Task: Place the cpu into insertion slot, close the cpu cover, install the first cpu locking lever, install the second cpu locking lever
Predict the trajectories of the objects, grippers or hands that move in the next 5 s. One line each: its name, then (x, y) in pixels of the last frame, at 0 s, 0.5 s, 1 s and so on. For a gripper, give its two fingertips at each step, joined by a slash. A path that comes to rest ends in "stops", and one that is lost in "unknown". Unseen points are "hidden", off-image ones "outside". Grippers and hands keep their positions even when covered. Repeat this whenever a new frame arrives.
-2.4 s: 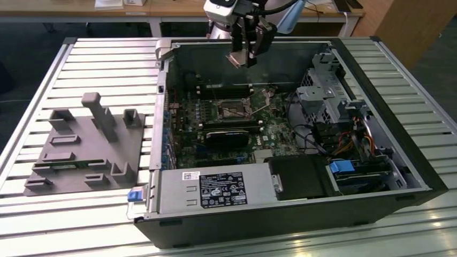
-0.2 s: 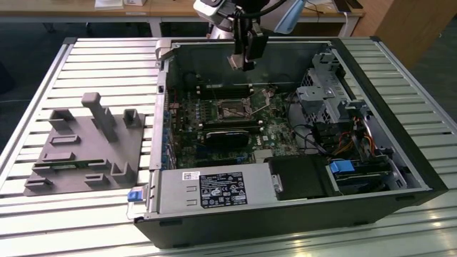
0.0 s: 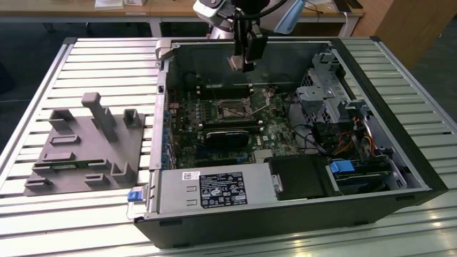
silver square CPU: (239, 62) (239, 65) (238, 67) (237, 70) (237, 72) (236, 75) (235, 77) (235, 79) (235, 81) stops
gripper: (246, 78)/(239, 64) (245, 81)/(239, 67) (244, 83)/(239, 69) (243, 85)/(238, 72) (242, 88)/(238, 74) (241, 90)/(237, 76) (240, 91)/(236, 78) (240, 93)/(235, 79) (239, 94)/(235, 81) stops

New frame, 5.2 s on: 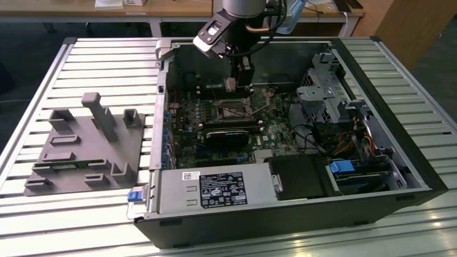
silver square CPU: (234, 85) (235, 86) (235, 88) (235, 89) (235, 90) (235, 92) (235, 94) (234, 96) (234, 98) (234, 101) (234, 102)
gripper: (238, 98)/(235, 84) (239, 99)/(235, 86) (238, 100)/(235, 87) (238, 101)/(235, 88) (238, 102)/(235, 89) (238, 104)/(235, 91) (238, 107)/(235, 94) (238, 108)/(234, 96) (237, 110)/(234, 98) (237, 113)/(234, 100) (237, 114)/(234, 102)

